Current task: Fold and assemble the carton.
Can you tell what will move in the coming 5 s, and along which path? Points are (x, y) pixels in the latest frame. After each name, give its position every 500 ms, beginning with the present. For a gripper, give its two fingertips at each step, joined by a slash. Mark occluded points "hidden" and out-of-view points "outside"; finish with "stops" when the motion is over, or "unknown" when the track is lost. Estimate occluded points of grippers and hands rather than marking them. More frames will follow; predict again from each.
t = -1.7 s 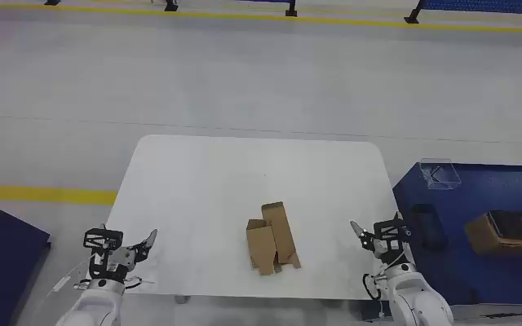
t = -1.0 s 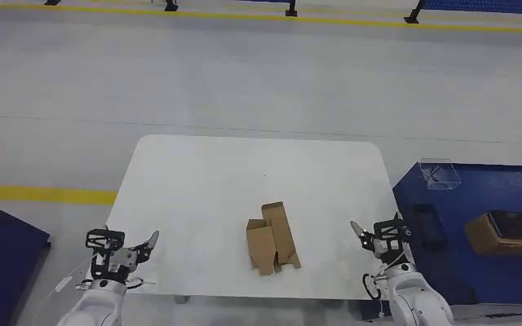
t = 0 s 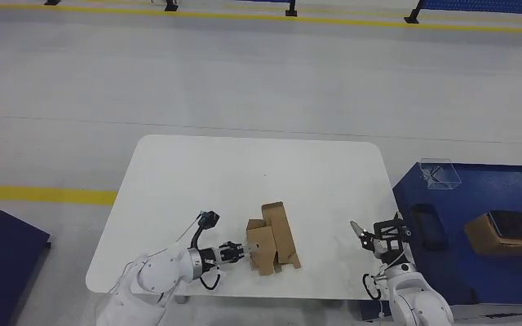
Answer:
brown cardboard carton: (272, 240) (282, 230) (292, 219) (296, 215) (296, 215) (295, 216) (295, 222) (298, 232) (305, 244) (307, 245) (307, 238)
robot's left gripper: (236, 250)/(259, 246) (261, 237)/(262, 237) (275, 217)/(276, 217) (275, 217)/(275, 217) (275, 217)/(275, 217) (275, 217)/(275, 217) (271, 225)/(271, 225) (280, 236)/(280, 236) (284, 244)/(284, 244) (271, 238)/(270, 230) (222, 218)/(217, 199)
robot's right gripper: (348, 224)/(396, 215) (348, 224)/(396, 215) (348, 224)/(396, 215) (348, 224)/(396, 215) (348, 224)/(396, 215) (348, 224)/(396, 215) (336, 218)/(359, 216) (333, 228)/(328, 234) (319, 233)/(310, 240) (319, 236)/(319, 236) (318, 234)/(318, 234)

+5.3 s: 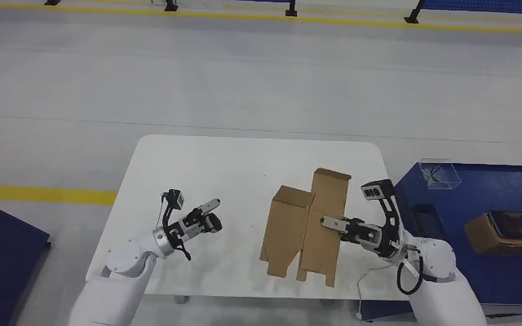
brown cardboard carton: (306, 228) (325, 210) (344, 192) (297, 203) (284, 194) (291, 185) (294, 195) (305, 199) (341, 172) (302, 216) (303, 219)
robot's right gripper: (320, 220)/(320, 220) (321, 203)/(320, 203) (368, 180)/(367, 180) (286, 213)/(286, 214) (269, 215)/(269, 216) (293, 187)/(292, 188) (303, 210)/(303, 209) (320, 197)/(320, 197) (354, 180)/(355, 179) (310, 225)/(311, 225) (314, 227)/(315, 226)

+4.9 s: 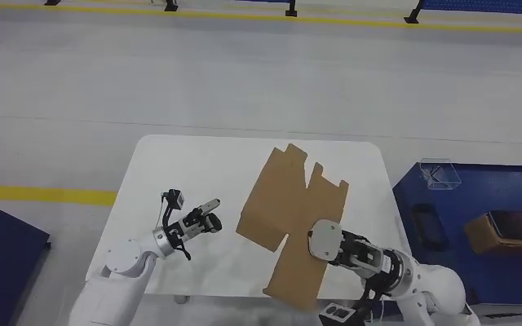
brown cardboard carton: (294, 222) (341, 206) (286, 222) (304, 196) (312, 188) (329, 180) (300, 210) (278, 233) (272, 239) (268, 242) (264, 245)
robot's left gripper: (222, 219)/(218, 200) (222, 219)/(218, 200) (222, 219)/(218, 200) (222, 219)/(218, 200) (222, 219)/(218, 200) (222, 219)/(218, 200) (222, 219)/(218, 200) (220, 229)/(202, 197) (241, 264)/(243, 240) (247, 247)/(247, 247) (246, 246)/(246, 246)
robot's right gripper: (305, 234)/(305, 233) (339, 215)/(340, 213) (302, 220)/(302, 220) (307, 210)/(307, 210) (301, 205)/(300, 206) (305, 223)/(305, 224) (311, 206)/(310, 207) (293, 226)/(293, 226) (276, 242)/(276, 242) (276, 239)/(276, 240) (285, 229)/(278, 254)

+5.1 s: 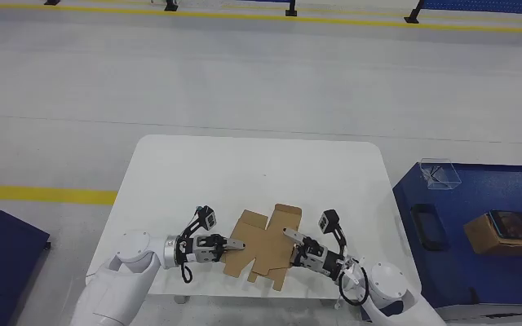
brown cardboard carton: (263, 245) (264, 248) (265, 251) (268, 246) (270, 243) (267, 243) (269, 239) (275, 241) (280, 248) (280, 239) (295, 221)
robot's left gripper: (246, 246)/(246, 246) (242, 251)/(242, 251) (248, 257)/(248, 256) (245, 254)/(246, 247) (240, 257)/(240, 245) (206, 216)/(225, 230) (234, 229)/(254, 258) (257, 248)/(274, 289) (272, 256)/(290, 302) (259, 239)/(279, 278) (243, 225)/(269, 264)
robot's right gripper: (286, 228)/(279, 254) (310, 204)/(299, 238) (294, 209)/(290, 222) (295, 209)/(295, 209) (295, 209)/(295, 209) (295, 210)/(295, 210) (294, 206)/(294, 206) (293, 202)/(293, 202) (283, 212)/(283, 212) (299, 205)/(299, 205) (316, 192)/(316, 193)

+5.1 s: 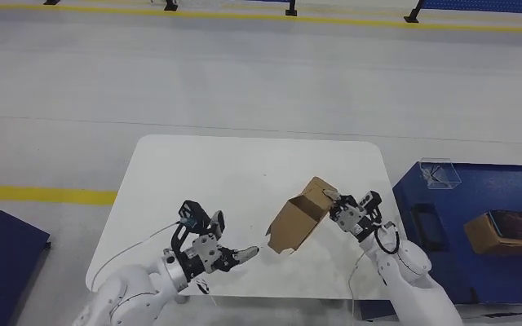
brown cardboard carton: (299, 218) (309, 218) (293, 232) (285, 239) (281, 239) (277, 242) (278, 252) (283, 250) (289, 253) (294, 265) (296, 267)
robot's left gripper: (228, 216)/(260, 254) (206, 209)/(257, 244) (237, 217)/(285, 252) (251, 216)/(289, 246) (269, 227)/(270, 227) (266, 225)/(267, 225) (265, 229)/(265, 229) (268, 233)/(268, 233) (282, 251)/(282, 250) (286, 261)/(286, 261) (286, 266)/(286, 266)
robot's right gripper: (322, 189)/(322, 190) (311, 195)/(310, 195) (290, 209)/(290, 210) (282, 218)/(281, 218) (286, 207)/(275, 229) (322, 190)/(299, 231) (365, 205)/(336, 228) (351, 225)/(326, 237) (361, 242)/(324, 259) (342, 238)/(311, 267) (304, 255)/(295, 268)

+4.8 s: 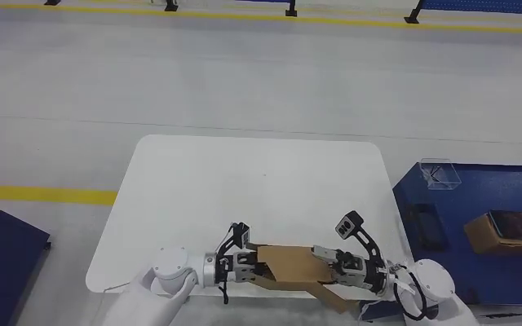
brown cardboard carton: (294, 270) (299, 263) (304, 256) (305, 254) (305, 255) (305, 258) (306, 261) (310, 253) (307, 248) (304, 252) (305, 256)
robot's left gripper: (286, 265)/(286, 265) (284, 262)/(284, 261) (260, 242)/(264, 222) (259, 243)/(263, 222) (253, 225)/(257, 248) (270, 239)/(291, 282) (282, 252)/(299, 301) (270, 234)/(289, 288) (268, 254)/outside (282, 247)/(318, 308) (290, 252)/(321, 314)
robot's right gripper: (316, 248)/(298, 272) (301, 256)/(300, 256) (307, 247)/(307, 247) (316, 237)/(316, 237) (316, 239)/(316, 238) (306, 264)/(306, 264) (307, 265)/(307, 265) (312, 250)/(312, 250) (314, 236)/(313, 236) (308, 244)/(307, 245) (307, 245)/(307, 246)

